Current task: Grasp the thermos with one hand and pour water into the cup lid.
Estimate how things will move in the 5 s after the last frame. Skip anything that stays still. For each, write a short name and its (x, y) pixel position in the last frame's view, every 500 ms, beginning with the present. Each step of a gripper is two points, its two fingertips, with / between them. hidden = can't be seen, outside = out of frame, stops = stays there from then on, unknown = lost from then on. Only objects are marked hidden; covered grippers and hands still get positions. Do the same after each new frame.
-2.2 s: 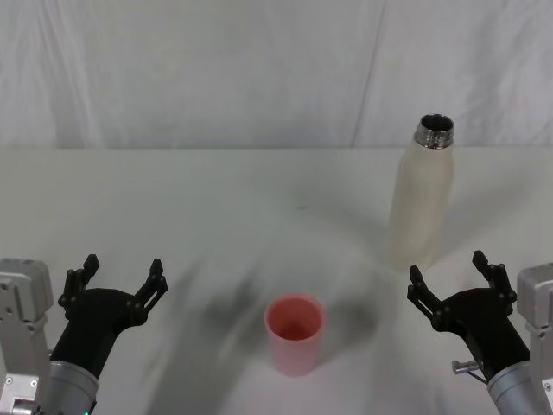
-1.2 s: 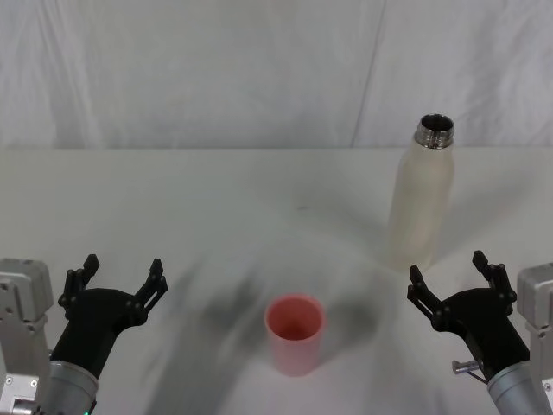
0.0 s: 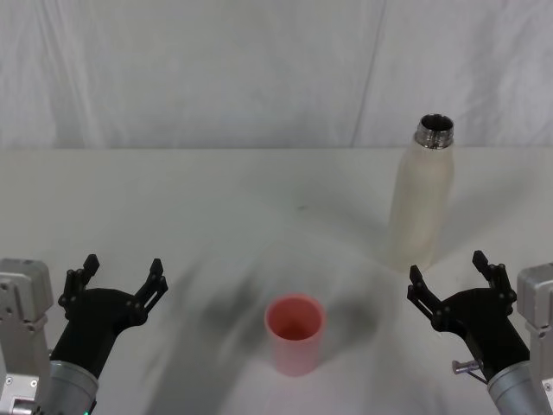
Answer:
robot's right gripper: (414, 264)/(474, 252) (414, 264)/(474, 252) (414, 264)/(474, 252) (414, 264)/(473, 252) (418, 260)/(476, 248) (424, 244)/(481, 233) (417, 231)/(471, 217) (410, 219)/(462, 204) (405, 218)/(455, 205) (403, 221)/(452, 211) (402, 221)/(451, 211)

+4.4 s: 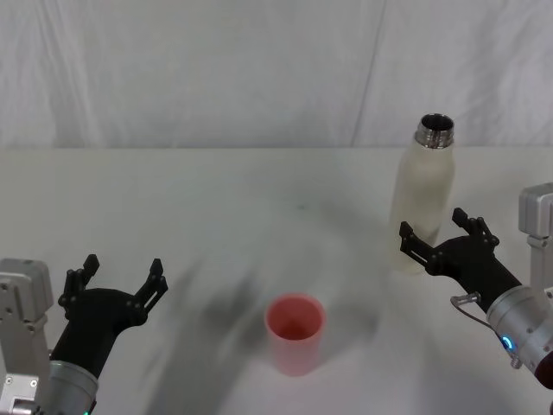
robot's right gripper: (403, 221)/(453, 210) (402, 222)/(452, 212) (402, 219)/(451, 209) (396, 216)/(444, 206) (393, 216)/(441, 207) (393, 218)/(440, 209) (392, 216)/(439, 208) (390, 212)/(437, 205) (385, 210)/(431, 202) stops

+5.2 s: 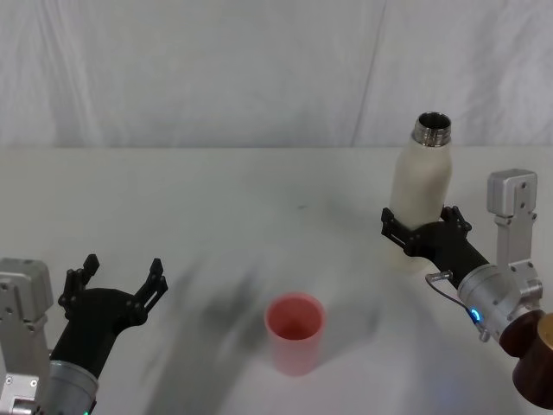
cream thermos bottle: (418, 197) (419, 197) (419, 196) (419, 192) (423, 181) (430, 177) (438, 180) (442, 185) (447, 191) (451, 201) (452, 210)
robot's right gripper: (385, 207)/(431, 199) (386, 206)/(430, 199) (386, 206)/(430, 199) (385, 206)/(429, 198) (390, 193)/(437, 180) (398, 195)/(447, 176) (407, 200)/(457, 178) (410, 204)/(461, 183) (415, 210)/(467, 188) (420, 219)/(473, 196) (426, 228)/(479, 200)

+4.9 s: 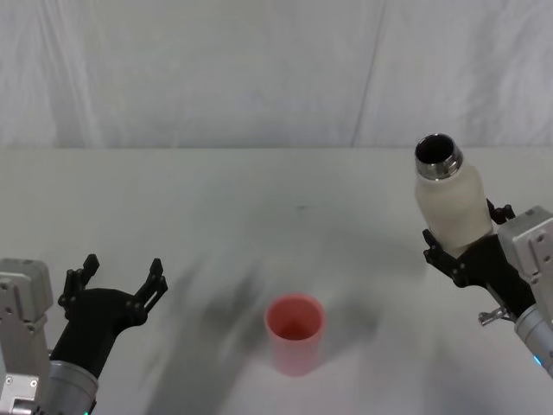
cream thermos bottle: (455, 208) (442, 219) (426, 229) (420, 233) (417, 238) (414, 243) (413, 244) (409, 244) (402, 251) stops
robot's right gripper: (427, 227)/(479, 200) (419, 236)/(469, 202) (408, 246)/(452, 207) (407, 248)/(448, 207) (406, 251)/(444, 209) (404, 255)/(439, 212) (403, 253)/(436, 211) (401, 253)/(432, 210) (398, 259)/(424, 216) (396, 258)/(419, 216) (397, 257)/(419, 215)

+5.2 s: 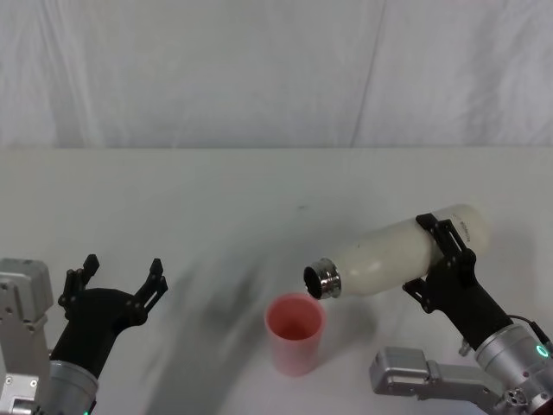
robot's right gripper: (397, 257)/(420, 215) (396, 255)/(417, 213) (395, 253)/(416, 211) (395, 253)/(416, 211) (395, 252)/(415, 210) (394, 248)/(413, 206) stops

